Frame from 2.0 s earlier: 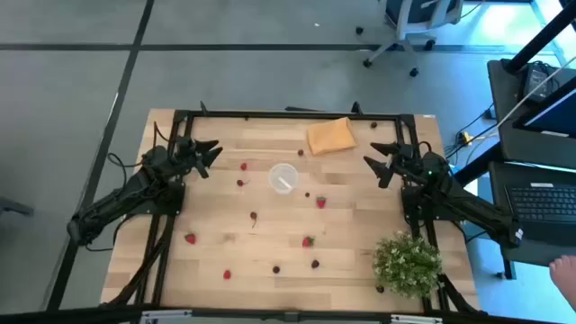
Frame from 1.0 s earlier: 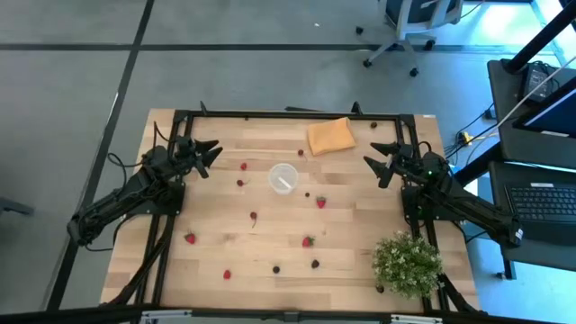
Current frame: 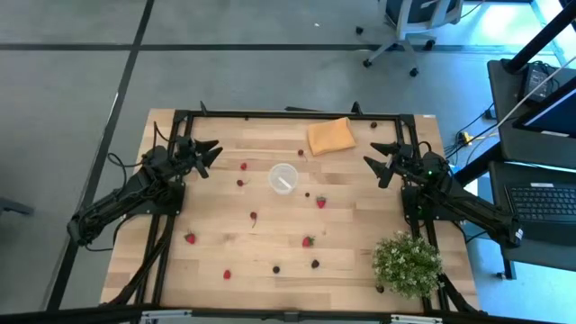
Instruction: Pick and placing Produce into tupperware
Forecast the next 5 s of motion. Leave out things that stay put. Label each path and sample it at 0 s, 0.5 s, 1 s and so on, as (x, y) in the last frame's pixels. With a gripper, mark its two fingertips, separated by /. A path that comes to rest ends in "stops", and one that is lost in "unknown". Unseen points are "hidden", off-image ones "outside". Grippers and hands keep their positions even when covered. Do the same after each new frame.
robot's right gripper: (364, 157)/(370, 144) (364, 157)/(370, 144) (364, 157)/(370, 144) (365, 156)/(369, 147) (367, 151)/(371, 144) (367, 143)/(373, 128) (327, 173)/(329, 153) (322, 208)/(318, 189) (321, 213)/(317, 196) (321, 212)/(318, 200) (322, 206)/(321, 198)

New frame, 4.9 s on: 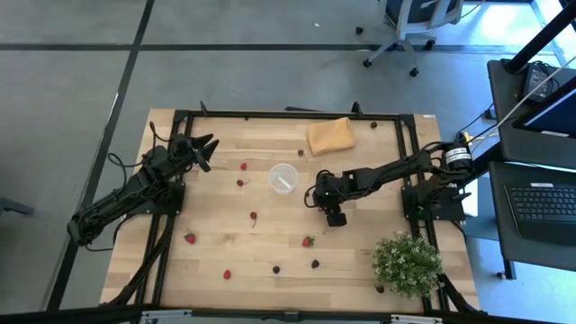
robot's right gripper: (321, 209)/(319, 201) (302, 173)/(303, 164) (280, 174)/(279, 165) (283, 183)/(281, 174) (284, 185)/(283, 176) (286, 186)/(284, 171) (303, 172)/(303, 155) (308, 186)/(309, 170) (311, 196)/(312, 181) (307, 201)/(308, 187) (308, 200)/(308, 189)

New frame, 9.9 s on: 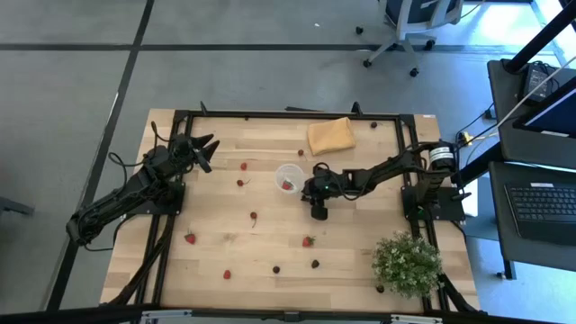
robot's right gripper: (302, 201)/(302, 194) (302, 200)/(302, 196) (306, 197)/(306, 194) (302, 169)/(303, 166) (284, 177)/(285, 175) (285, 185)/(285, 182) (285, 187)/(285, 180) (286, 170)/(286, 161) (305, 139)/(308, 132) (303, 151)/(307, 144) (303, 154)/(307, 148)

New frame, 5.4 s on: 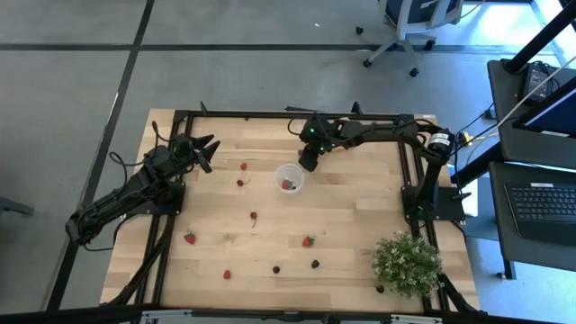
red strawberry: (287, 185) (284, 186) (277, 188) (274, 190) (274, 190) (274, 190) (274, 190) (274, 190) hidden hidden (274, 190)
small blueberry: (293, 187) (291, 187) (284, 190) (281, 192) (281, 192) hidden hidden hidden hidden hidden (281, 192)
dark cherry: (301, 153) (301, 153) (301, 153) (294, 156) (283, 160) hidden hidden hidden hidden hidden (277, 182)
clear plastic container: (290, 179) (287, 180) (280, 183) stops
robot's right gripper: (301, 154)/(305, 148) (301, 160)/(305, 153) (302, 159)/(304, 156) (304, 157)/(304, 157) (289, 160)/(289, 160) (274, 180)/(274, 180) (276, 185)/(276, 185) (276, 186)/(276, 184) (276, 186)/(277, 178) (295, 201)/(293, 188) (305, 216)/(301, 203)

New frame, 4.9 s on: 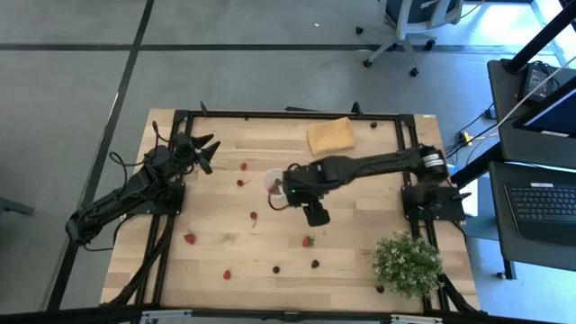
red strawberry: (308, 241) (308, 241) hidden (308, 241) hidden hidden hidden (276, 179) (272, 176) hidden hidden
robot's right gripper: (304, 212)/(300, 199) (307, 242)/(301, 230) (304, 251)/(298, 239) (306, 250)/(300, 238) (306, 247)/(302, 236) (306, 245)/(304, 237) (297, 222)/(296, 213) (266, 175)/(267, 167) (266, 184)/(267, 176) (270, 188)/(271, 181) (270, 189)/(271, 180)

